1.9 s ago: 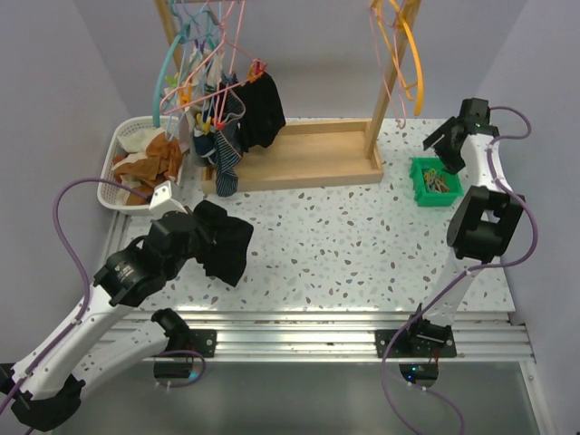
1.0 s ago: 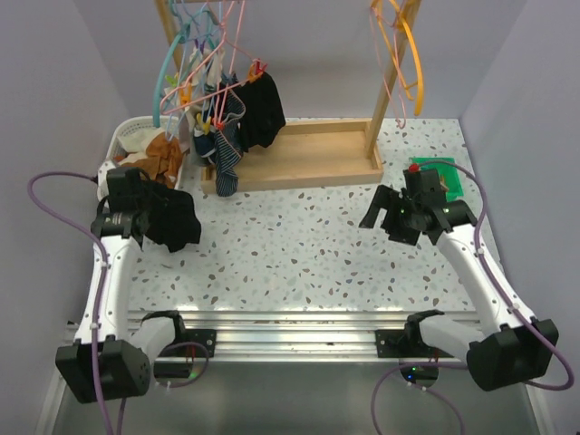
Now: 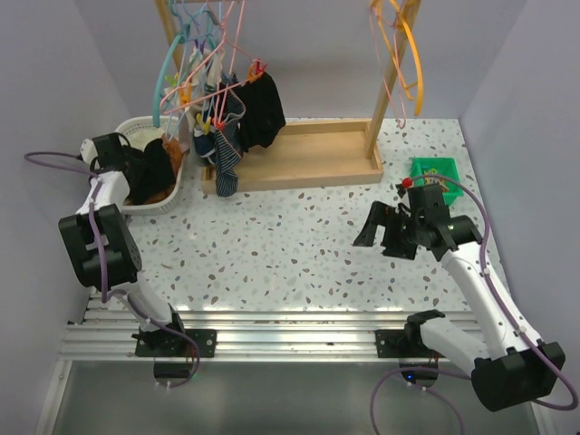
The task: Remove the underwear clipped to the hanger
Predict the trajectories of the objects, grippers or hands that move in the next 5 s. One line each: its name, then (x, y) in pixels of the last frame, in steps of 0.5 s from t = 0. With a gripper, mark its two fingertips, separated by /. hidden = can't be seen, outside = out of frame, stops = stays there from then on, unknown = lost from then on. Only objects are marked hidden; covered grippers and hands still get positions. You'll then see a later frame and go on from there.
black underwear: (259, 111) (259, 111) (259, 111) (259, 111) (259, 111) (257, 110) (285, 110) (331, 112) (298, 107) (301, 116) (293, 121)
pink wire hanger: (217, 68) (217, 68) (217, 68) (217, 68) (217, 68) (221, 70) (258, 71) (298, 69) (296, 61) (333, 61) (338, 62)
orange clothespin: (255, 73) (255, 73) (255, 73) (255, 73) (254, 73) (253, 71) (292, 74) (333, 71) (297, 66) (299, 74) (295, 78)
red clothespin: (258, 67) (258, 67) (258, 67) (258, 67) (258, 67) (256, 66) (294, 68) (336, 66) (296, 64) (293, 72) (288, 75)
robot's left gripper: (137, 174)/(141, 167) (122, 156)/(135, 128) (119, 163)/(136, 135) (88, 91)/(125, 80) (156, 84)/(189, 86) (185, 101)/(207, 105) (231, 97)/(231, 97) (284, 100)/(284, 100) (281, 110)/(316, 113) (229, 109)/(262, 112) (220, 140)/(254, 141)
robot's right gripper: (356, 243)/(383, 252) (355, 238)/(383, 247) (339, 225)/(363, 230) (330, 228)/(353, 231) (328, 230)/(351, 231) (329, 231)/(351, 232) (330, 232)/(352, 233) (331, 231)/(353, 232) (331, 219)/(354, 220) (341, 184)/(368, 184) (367, 136)/(403, 130)

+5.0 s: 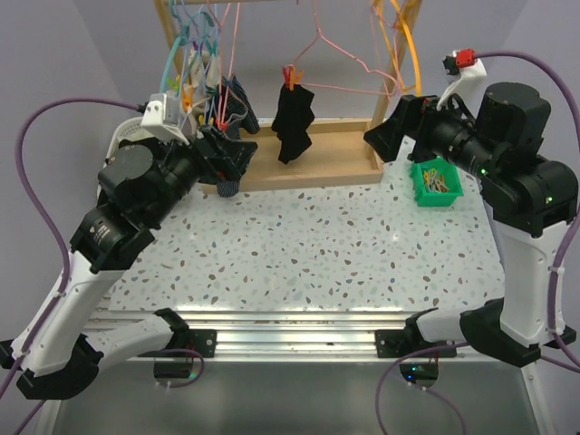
black underwear: (293, 121) (282, 111) (283, 101) (293, 97) (303, 93) (288, 100) (296, 84) (281, 112) (277, 188) (275, 214) (273, 241)
pink wire hanger: (338, 62) (326, 65) (323, 68) (323, 67) (324, 66) (326, 60) (338, 33) (337, 65) (336, 133) (332, 166) (329, 199)
orange clothespin: (295, 78) (287, 71) (290, 64) (295, 59) (301, 55) (290, 58) (294, 37) (285, 68) (274, 145) (278, 185) (282, 226)
red clothespin: (287, 75) (281, 67) (283, 61) (289, 55) (296, 50) (284, 53) (287, 33) (277, 64) (264, 143) (270, 183) (275, 224)
robot's left gripper: (220, 141)/(254, 142) (207, 152)/(240, 151) (200, 154)/(234, 151) (194, 155)/(229, 151) (190, 158)/(224, 154) (192, 162)/(225, 156) (194, 162)/(228, 157) (200, 161)/(234, 156) (227, 168)/(261, 167) (255, 219)/(284, 220) (258, 223)/(285, 225)
robot's right gripper: (368, 133)/(405, 126) (346, 75)/(384, 67) (334, 82)/(367, 78) (337, 97)/(352, 95) (336, 120)/(344, 119) (344, 114)/(345, 114) (363, 79)/(363, 79) (371, 114)/(372, 113) (380, 184)/(380, 184) (365, 230)/(366, 230) (367, 227)/(367, 227)

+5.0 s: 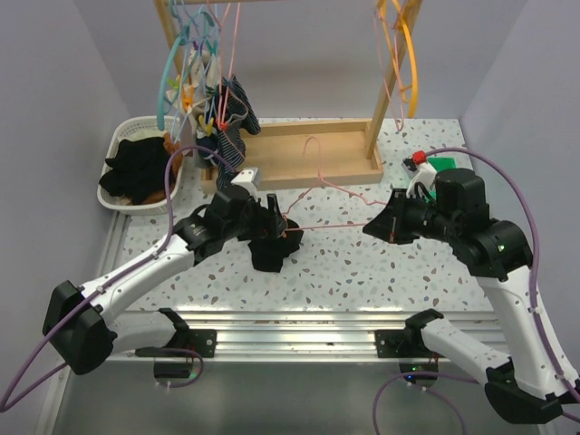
black underwear: (273, 243) (273, 243) (274, 243) (266, 238) (263, 236) (261, 235) (260, 233) (260, 236) (260, 231) (262, 238) (269, 238)
pink wire hanger: (329, 201) (327, 207) (324, 216) (319, 193) (316, 184) (315, 181) (314, 178) (315, 178) (323, 175) (324, 188) (338, 200)
orange clothespin: (282, 229) (274, 234) (274, 237) (259, 217) (252, 211) (249, 208) (248, 204) (253, 207) (255, 198) (260, 209) (292, 223)
red clothespin: (275, 227) (270, 231) (269, 234) (254, 214) (247, 208) (245, 206) (244, 203) (248, 205) (252, 197) (254, 209) (287, 222)
robot's left gripper: (259, 222)/(285, 224) (261, 217)/(286, 214) (248, 237)/(270, 233) (240, 197)/(264, 192) (244, 185)/(266, 184) (236, 180)/(259, 180) (236, 189)/(257, 189) (253, 196)/(264, 197) (256, 185)/(263, 186) (267, 161)/(277, 162) (254, 187)/(276, 183)
robot's right gripper: (366, 228)/(366, 228) (359, 238)/(360, 238) (357, 247)/(357, 247) (354, 224)/(354, 224) (351, 220)/(351, 221) (350, 217)/(350, 217) (349, 214)/(350, 214) (350, 210)/(350, 210) (356, 207)/(356, 207) (353, 215)/(353, 216) (368, 224)/(369, 224)

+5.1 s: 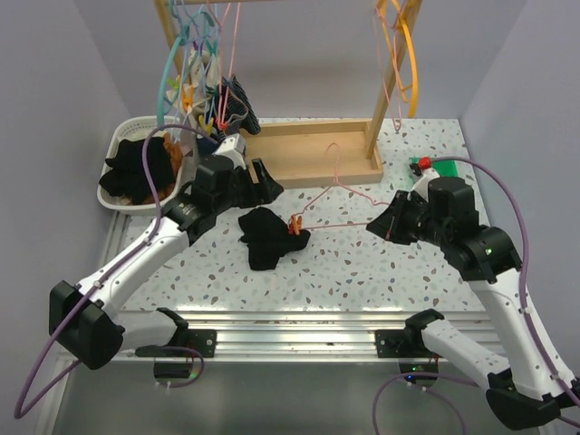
black underwear: (270, 237) (314, 216) (306, 226) (305, 227) (305, 227) (305, 227) (304, 229) (305, 230) (311, 227) (296, 226) (285, 226)
pink wire hanger: (340, 202) (356, 170) (325, 209) (324, 210) (324, 210) (324, 210) (324, 211) (326, 210) (330, 200) (330, 193) (324, 244)
orange clothespin: (296, 225) (319, 190) (285, 234) (284, 235) (284, 236) (284, 236) (284, 237) (286, 237) (297, 220) (296, 212) (286, 219)
red clothespin: (292, 224) (314, 189) (280, 234) (280, 235) (279, 236) (279, 236) (279, 237) (282, 237) (285, 223) (286, 211) (280, 207)
robot's left gripper: (260, 192)/(281, 188) (267, 195)/(288, 191) (259, 225)/(279, 219) (270, 233)/(287, 229) (276, 228)/(287, 226) (272, 230)/(284, 227) (280, 235)/(281, 234) (284, 235)/(284, 235) (294, 219)/(294, 219) (292, 208)/(292, 208) (278, 216)/(278, 216)
robot's right gripper: (370, 226)/(370, 226) (389, 204)/(389, 204) (357, 236)/(357, 236) (356, 236)/(357, 236) (357, 236)/(357, 236) (356, 236)/(357, 236) (356, 237)/(357, 236) (359, 235)/(360, 235) (361, 226)/(362, 226) (359, 227)/(361, 228) (363, 247)/(389, 264)

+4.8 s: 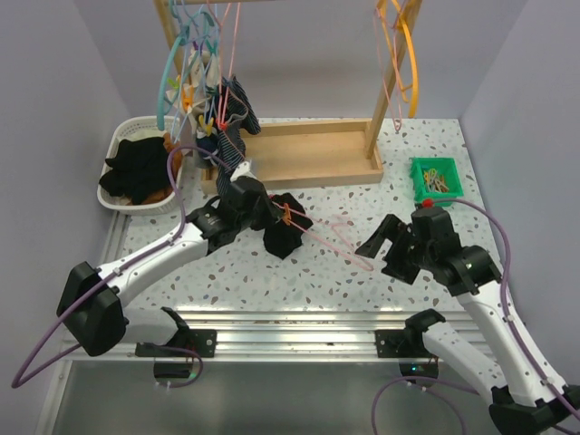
pink wire hanger: (328, 237) (315, 257) (312, 266) (317, 266) (320, 267) stops
orange clothespin: (286, 215) (284, 228) (286, 232) (290, 229) (292, 235) (294, 243) (295, 246) (295, 248) (298, 249) (298, 250) (296, 243)
red clothespin: (278, 208) (282, 203) (287, 201) (292, 199) (291, 204) (290, 209) stops
robot's left gripper: (281, 213)/(281, 213) (279, 218)/(279, 218) (280, 233)/(280, 233) (285, 228)/(285, 228) (287, 227)/(287, 227) (282, 243)/(290, 240) (267, 247)/(290, 236) (283, 240)/(307, 230) (285, 246)/(307, 239) (299, 250)/(302, 249) (294, 241)/(295, 241)
robot's right gripper: (358, 251)/(382, 269) (354, 239)/(377, 248) (321, 241)/(335, 245) (296, 259)/(306, 260) (297, 260)/(297, 260) (301, 271)/(302, 271) (300, 270)/(301, 270) (300, 267)/(300, 267) stops

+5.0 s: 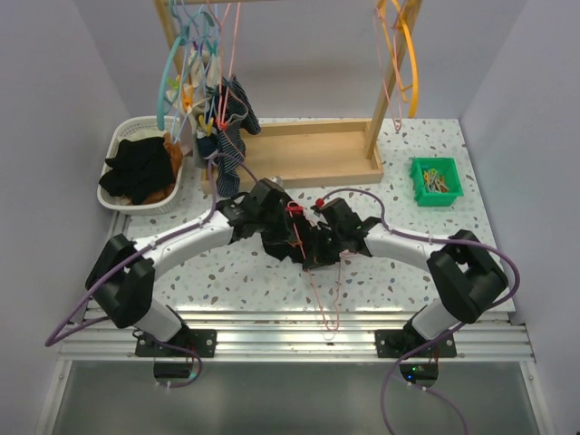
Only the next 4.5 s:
black underwear: (287, 228) (288, 231) (292, 236) (293, 236) (294, 237) (294, 237) (294, 238) (294, 239) (295, 241) (296, 244)
pink wire hanger: (323, 268) (329, 271) (338, 273) (349, 278) (357, 282) (358, 281) (359, 281) (359, 280) (361, 281) (364, 284)
orange clothespin: (295, 242) (262, 251) (249, 259) stops
red clothespin: (294, 208) (298, 211) (303, 212) (315, 217) (323, 222) (323, 226) (323, 228) (323, 226) (326, 226) (331, 230)
robot's left gripper: (293, 239)/(294, 239) (252, 255)/(262, 253) (258, 215)/(287, 208) (294, 217)/(308, 215) (306, 218)/(315, 217) (300, 222)/(306, 221) (304, 220)/(308, 219) (305, 228)/(308, 228) (319, 224)/(322, 223) (321, 225)/(323, 225)
robot's right gripper: (305, 267)/(305, 267) (309, 270)/(309, 270) (320, 272)/(320, 272) (334, 279)/(335, 279) (340, 278)/(341, 278) (344, 273)/(345, 273) (344, 282)/(345, 282) (342, 276)/(343, 276) (342, 273)/(342, 273) (347, 273)/(348, 273)

